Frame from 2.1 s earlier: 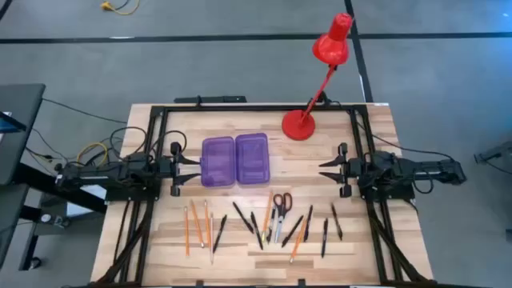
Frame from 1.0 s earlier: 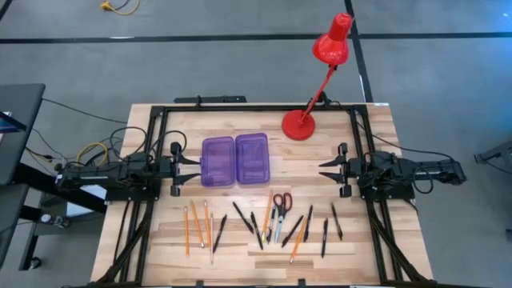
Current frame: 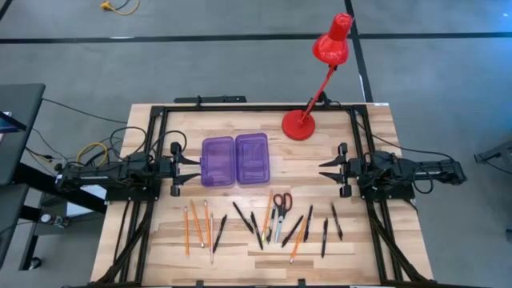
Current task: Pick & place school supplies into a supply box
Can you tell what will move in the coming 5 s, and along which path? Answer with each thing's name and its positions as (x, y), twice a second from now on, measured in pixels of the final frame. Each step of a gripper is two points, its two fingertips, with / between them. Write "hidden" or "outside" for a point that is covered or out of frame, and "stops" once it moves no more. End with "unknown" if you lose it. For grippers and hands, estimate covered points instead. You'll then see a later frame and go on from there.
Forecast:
robot's left gripper: (201, 164)/(201, 173) (201, 164)/(201, 173) (201, 164)/(201, 173) (201, 164)/(201, 173) (201, 164)/(201, 173) (201, 164)/(201, 172) (197, 162)/(195, 171) (191, 157)/(189, 167) (212, 169)/(210, 179) (215, 193)/(215, 202) (198, 226)/(201, 233)
robot's right gripper: (318, 172)/(318, 166) (318, 172)/(318, 166) (318, 172)/(318, 166) (318, 172)/(318, 166) (318, 172)/(318, 166) (322, 168)/(321, 162) (329, 163)/(327, 157) (337, 158)/(336, 151) (331, 157)/(330, 150) (305, 160)/(305, 153) (299, 159)/(300, 153)

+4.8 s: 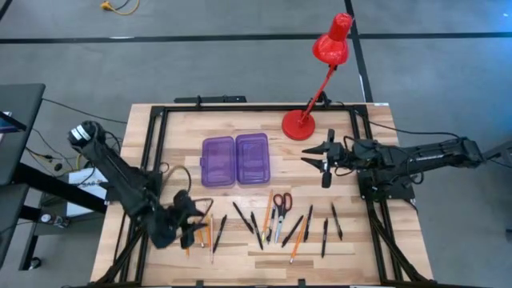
orange pencil: (186, 231) hidden (186, 231) (186, 231) (186, 231) hidden hidden (202, 250) (210, 263) stops
orange pencil: (197, 224) (197, 224) (197, 224) (197, 224) (197, 224) (197, 224) (200, 224) (204, 224) stops
robot's left gripper: (206, 217)/(208, 226) (187, 225)/(192, 231) (182, 217)/(188, 222) (184, 220)/(190, 225) (184, 223)/(190, 228) (185, 224)/(186, 225) (185, 220)/(185, 221) (189, 216)/(189, 216) (190, 214)/(190, 214) (198, 227)/(198, 227) (208, 249)/(208, 249)

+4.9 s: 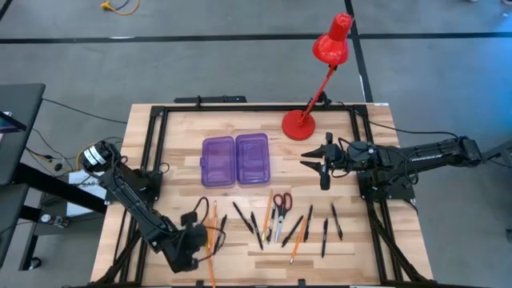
orange pencil: (208, 223) (208, 223) (208, 223) (208, 223) (208, 223) (208, 222) (208, 221) (207, 216) (207, 210) stops
orange pencil: (213, 223) (213, 223) (213, 223) (213, 223) (213, 223) (213, 223) (212, 222) (212, 216) (213, 209) stops
pale wooden pencil: (214, 238) (214, 238) (214, 238) hidden hidden (217, 231) (217, 228) (219, 221) (220, 215) stops
robot's left gripper: (207, 245)/(207, 245) (211, 257)/(210, 261) (211, 256)/(206, 264) (213, 254)/(209, 260) (212, 254)/(207, 260) (208, 256)/(204, 261) (200, 258)/(200, 259) (190, 252)/(190, 253) (192, 244)/(192, 245) (181, 228)/(181, 228) (190, 227)/(190, 227)

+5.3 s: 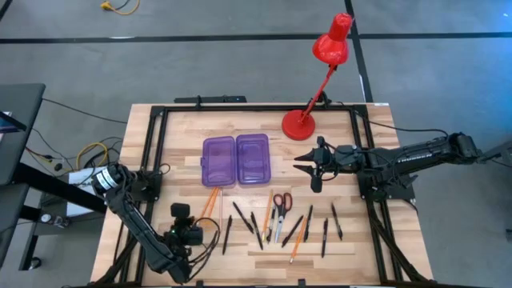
robot's left gripper: (193, 217)/(193, 217) (216, 188)/(216, 188) (238, 169)/(238, 169) (252, 156)/(252, 156) (256, 151)/(256, 151) (254, 155)/(254, 155) (253, 157)/(254, 157) (251, 156)/(252, 156) (250, 157)/(251, 158) (250, 157)/(252, 158) (259, 157)/(260, 159)

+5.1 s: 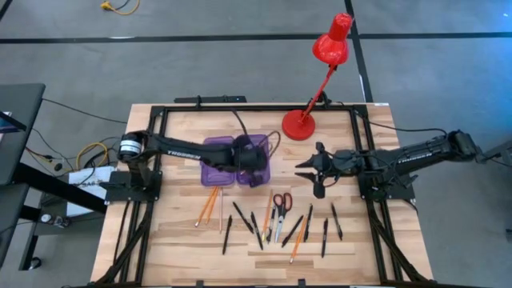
black pen: (337, 222) (337, 222) (337, 222) (337, 222) hidden hidden hidden hidden hidden (329, 210) (323, 192)
robot's left gripper: (259, 159)/(259, 162) (238, 169)/(239, 171) (219, 187)/(221, 189) (216, 192)/(218, 193) stops
robot's right gripper: (294, 174)/(295, 169) (304, 191)/(305, 186) (314, 214)/(315, 209) (329, 219)/(333, 216) (338, 227)/(342, 224) (334, 221)/(338, 218) (335, 223)/(339, 220) (336, 223)/(340, 220) (336, 218)/(336, 218) (330, 203)/(330, 203) (322, 191)/(322, 191)

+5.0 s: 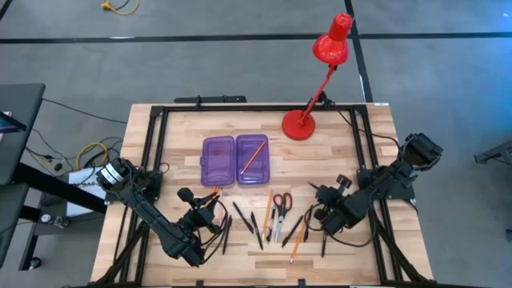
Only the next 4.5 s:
black pen: (323, 192) (306, 176) (285, 163) (265, 158) (254, 156) (248, 159) (244, 160) stops
robot's left gripper: (217, 192)/(219, 194) (216, 192)/(217, 194) (209, 192)/(210, 194) (208, 193)/(209, 195) (208, 194)/(209, 195) (208, 194)/(209, 195) (208, 193)/(209, 195) (199, 199)/(200, 200) (204, 209)/(204, 209) (196, 212)/(196, 212)
robot's right gripper: (322, 191)/(322, 191) (304, 173)/(304, 173) (285, 159)/(285, 159) (256, 157)/(256, 157) (254, 151)/(254, 151) (252, 156)/(255, 153) (250, 167)/(255, 160) (263, 178)/(266, 172) (292, 182)/(295, 176) (299, 188)/(302, 182)

